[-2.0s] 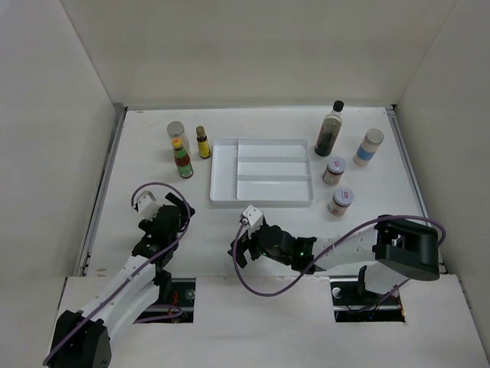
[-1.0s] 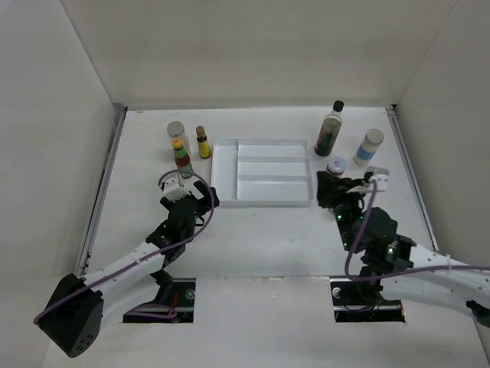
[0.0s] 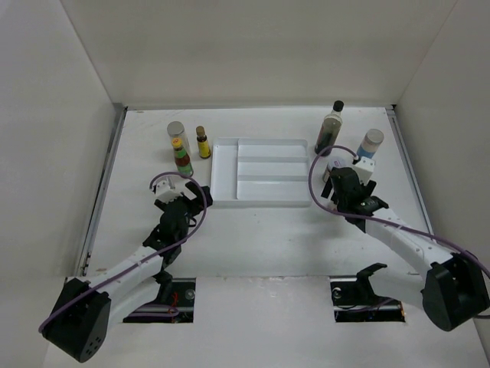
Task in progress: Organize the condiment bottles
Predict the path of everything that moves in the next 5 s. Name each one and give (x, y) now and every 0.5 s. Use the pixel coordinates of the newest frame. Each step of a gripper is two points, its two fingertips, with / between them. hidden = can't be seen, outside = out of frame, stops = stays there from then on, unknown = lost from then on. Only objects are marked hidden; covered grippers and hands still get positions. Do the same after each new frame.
short spice jar with white lid: (341, 201) hidden (261, 153) (227, 149) stops
short spice jar with white lid: (334, 171) (334, 171) (334, 171) (334, 171) (334, 171) hidden hidden (332, 169) (310, 165) (238, 176) (227, 182)
robot's left gripper: (184, 197)/(206, 186) (183, 195)/(204, 184) (175, 197)/(194, 183) (176, 198)/(195, 185) (177, 198)/(196, 185) (179, 198)/(198, 185) (181, 199)/(200, 187) (180, 199)/(200, 187) (180, 199)/(199, 186) (178, 197)/(196, 184) (177, 197)/(196, 184)
robot's right gripper: (331, 188)/(355, 197) (331, 189)/(349, 194) (247, 141)/(265, 141) (218, 142)/(235, 140) (218, 141)/(238, 138) (274, 124)/(284, 124) (330, 154)/(353, 162) (331, 158)/(347, 164) (300, 147)/(319, 150) (220, 162)/(237, 159) (217, 174)/(235, 169)

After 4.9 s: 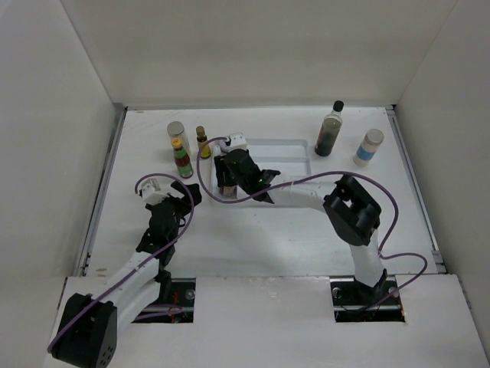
tall dark bottle with black cap: (329, 130) (329, 130) (329, 130) (325, 130) (302, 125) (271, 126) (256, 129) stops
robot's right gripper: (218, 174)/(234, 169) (230, 145)/(245, 143) (331, 94)/(356, 100) (332, 105)/(347, 107) (336, 101)/(346, 102) (274, 91)/(283, 91) (254, 106)/(263, 104) (248, 112)/(266, 110) (329, 90)/(355, 98) (366, 131)/(389, 142) (359, 132)/(376, 139)

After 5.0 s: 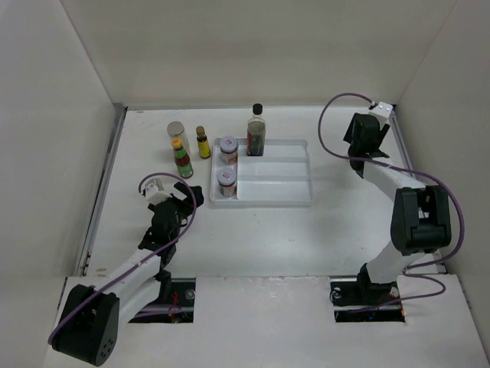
white shaker with blue band: hidden (297, 128) (296, 137) stops
robot's left gripper: (179, 199)/(199, 186) (179, 198)/(198, 186) (179, 199)/(198, 186) (174, 191)/(194, 177) (166, 165)/(181, 157) (166, 152)/(185, 145) (169, 150)/(184, 145) (171, 147)/(180, 144) (175, 129)/(185, 126) (243, 127)/(253, 127) (252, 137)/(261, 138)
robot's right gripper: (356, 131)/(372, 137) (294, 118)/(311, 120) (292, 133)/(308, 135) (293, 132)/(318, 136) (262, 201)/(266, 200) (245, 217)/(259, 209) (244, 222)/(257, 215) (245, 221)/(257, 214) (258, 210)/(267, 207) (296, 189)/(300, 189) (296, 191)/(301, 192)

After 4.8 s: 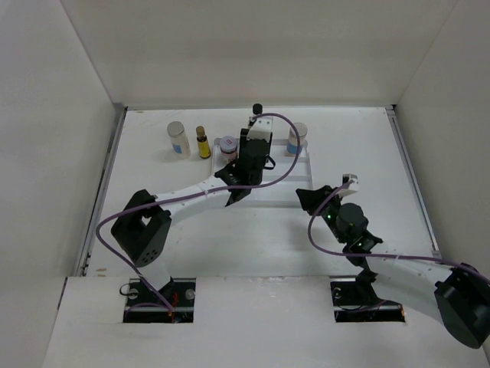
white shaker with silver lid: (178, 140) (178, 140) (178, 140) hidden hidden hidden hidden hidden (238, 162) (256, 179) (259, 182)
robot's left gripper: (251, 138)/(261, 139) (252, 137)/(261, 138) (241, 139)/(265, 140) (183, 128)/(209, 118) (163, 130)/(186, 119) (164, 130)/(184, 121) (165, 134)/(179, 128) (166, 121)/(183, 113) (233, 141)/(251, 141) (250, 156)/(266, 158) (243, 165)/(269, 168)
robot's right gripper: (297, 189)/(301, 190) (295, 191)/(300, 192) (294, 192)/(301, 193) (294, 191)/(302, 192) (294, 192)/(302, 194) (293, 193)/(301, 195) (292, 193)/(302, 194) (301, 188)/(311, 190) (309, 185)/(319, 188) stops

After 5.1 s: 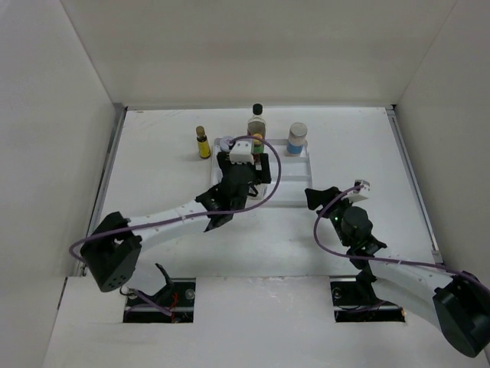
small yellow-label bottle: (203, 143) hidden (203, 143) hidden (208, 132) (264, 156) (300, 171) (302, 176) (301, 181) stops
robot's left gripper: (238, 159)/(266, 161) (187, 129)/(209, 121) (192, 129)/(207, 124) (196, 133)/(203, 131) (194, 110)/(203, 108) (287, 134)/(296, 136) (299, 153)/(307, 156) (301, 164)/(309, 167) (289, 166)/(315, 175) (288, 139)/(318, 149) (176, 170)/(205, 159)
robot's right gripper: (307, 189)/(318, 193) (305, 190)/(317, 194) (303, 191)/(315, 195) (302, 191)/(314, 195) (311, 184)/(324, 189) (331, 187)/(343, 195) (340, 184)/(355, 198) (340, 184)/(355, 198) (340, 184)/(355, 198) (340, 184)/(356, 199) (336, 191)/(353, 205)

